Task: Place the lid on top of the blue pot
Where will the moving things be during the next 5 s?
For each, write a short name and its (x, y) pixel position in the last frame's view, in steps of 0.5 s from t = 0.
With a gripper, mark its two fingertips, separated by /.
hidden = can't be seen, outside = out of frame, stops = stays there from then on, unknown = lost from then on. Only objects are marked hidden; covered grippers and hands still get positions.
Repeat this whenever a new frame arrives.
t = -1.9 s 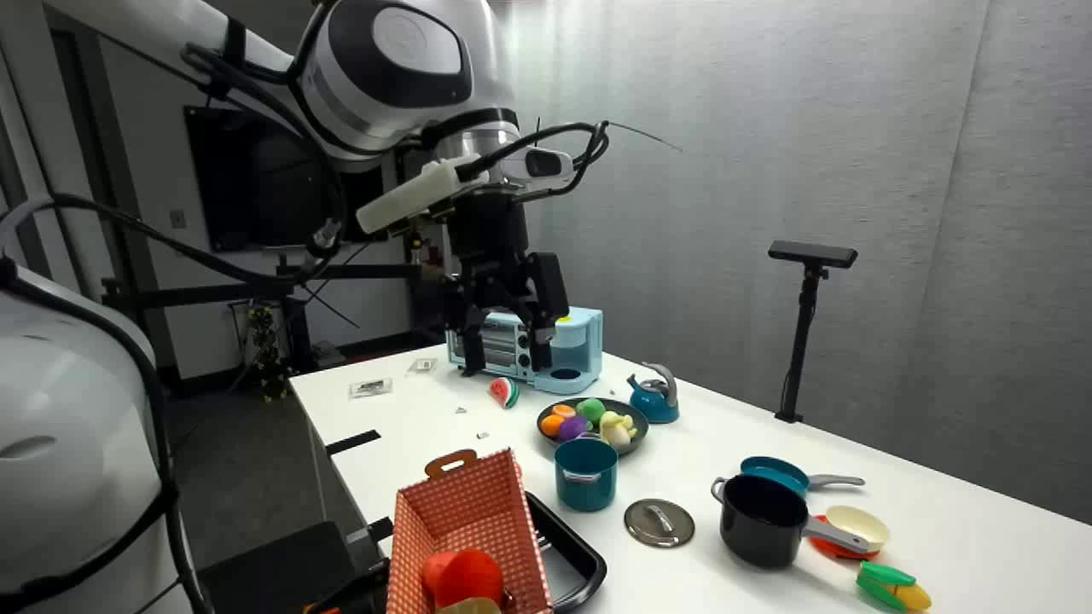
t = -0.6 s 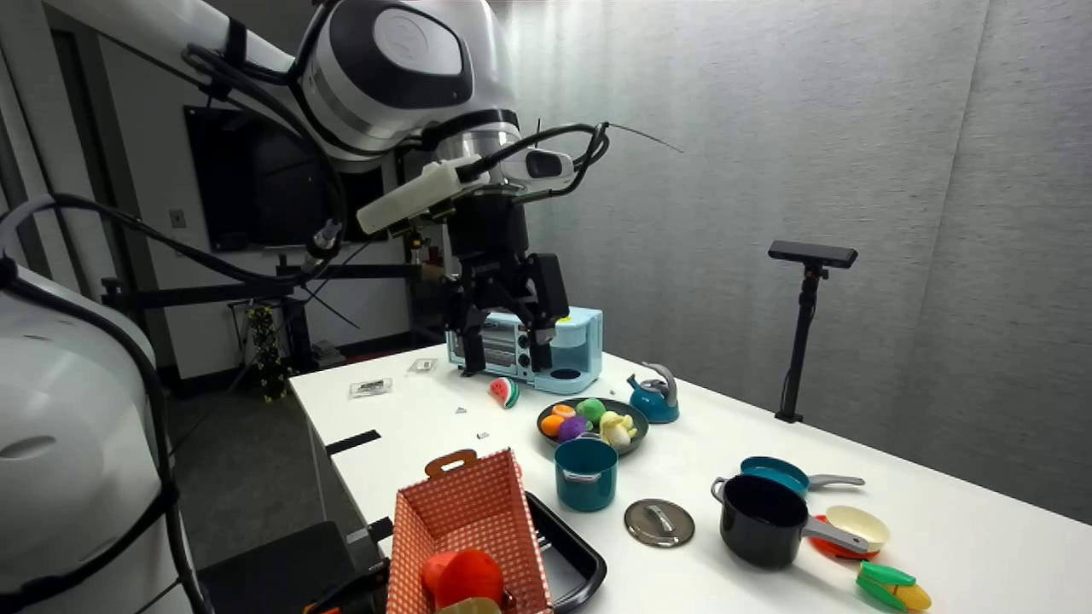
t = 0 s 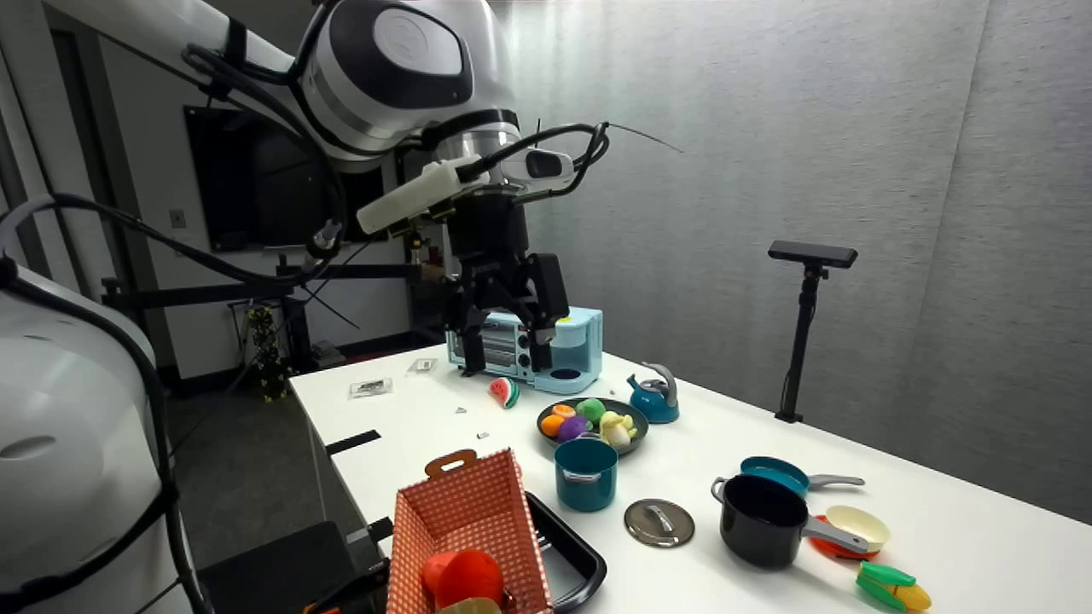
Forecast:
gripper: (542, 368)/(481, 370) (542, 370)/(481, 372) (562, 385)/(500, 384) (594, 395)/(533, 392) (619, 402)/(562, 398) (646, 398)/(598, 387) (655, 399)/(619, 384) (650, 408)/(628, 387) (659, 446)/(654, 416) (646, 453)/(652, 422) (645, 459)/(656, 429)

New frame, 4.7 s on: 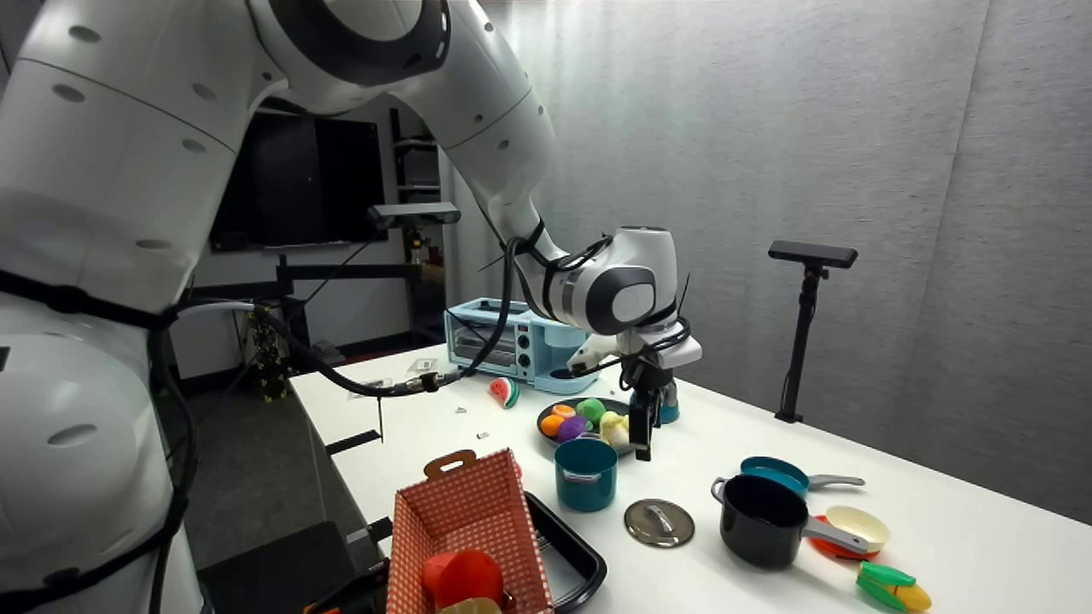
round glass lid with metal handle: (659, 522) (659, 522) (659, 522) (659, 522) (659, 522) (659, 522) (659, 522) (659, 522) (666, 520) (674, 514) (679, 507)
gripper: (644, 458)/(654, 428) (644, 459)/(656, 429) (642, 476)/(650, 445) (648, 489)/(656, 458) (640, 501)/(656, 471) (644, 520)/(663, 489) (651, 523)/(670, 491) (654, 525)/(672, 495) (659, 523)/(670, 504) (668, 516)/(672, 509) (670, 513)/(673, 506)

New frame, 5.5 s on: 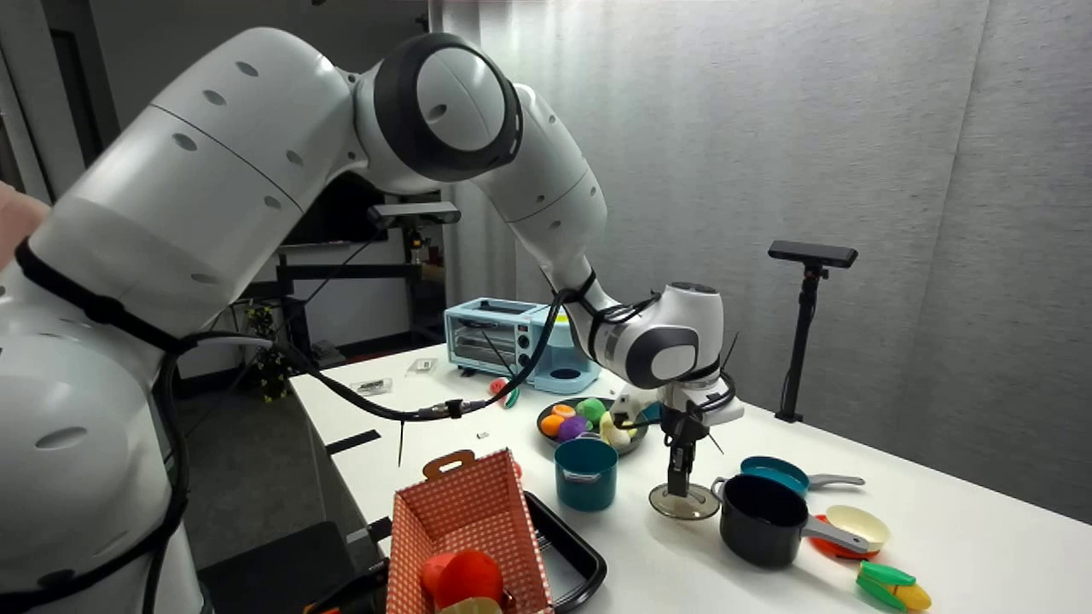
round glass lid with metal handle: (684, 500) (674, 468) (664, 437) (640, 440) (616, 443) (599, 446) (593, 449) (587, 453) stops
gripper: (679, 499)/(681, 493) (666, 463)/(666, 457) (661, 437)/(660, 432) (635, 428)/(633, 423) (618, 437)/(616, 432) (593, 442)/(591, 437) (587, 442)/(585, 438) (588, 451)/(580, 439) (592, 450)/(575, 430) (596, 442)/(574, 423) (590, 416)/(561, 400)

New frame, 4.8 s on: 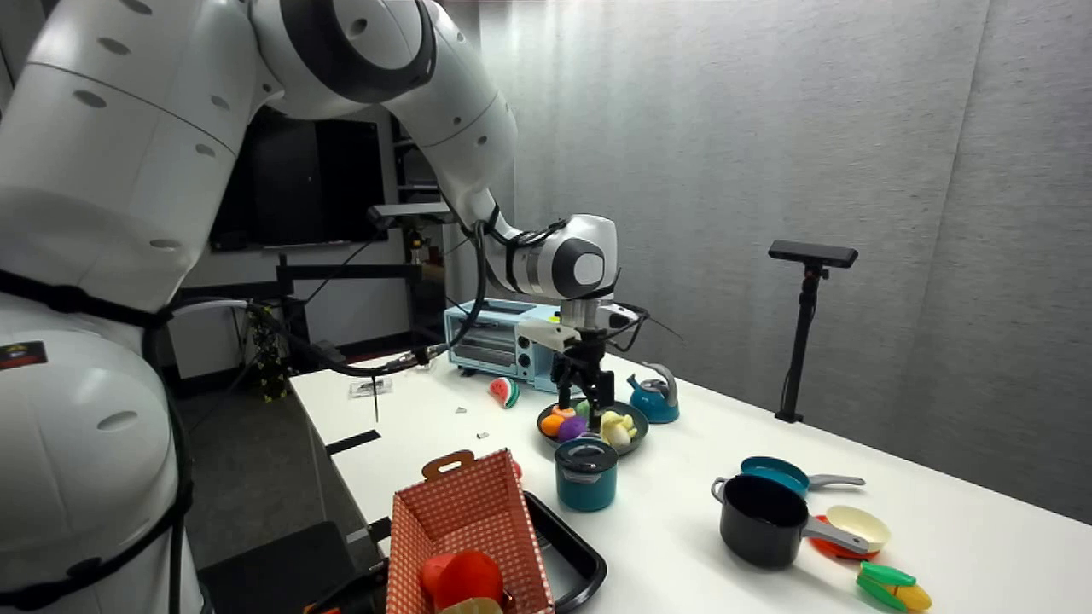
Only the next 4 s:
gripper: (594, 426)/(566, 409) (582, 414)/(553, 398) (565, 428)/(533, 414) (562, 449)/(524, 434) (576, 444)/(527, 431) (587, 421)/(536, 407) (576, 419)/(533, 399) stops

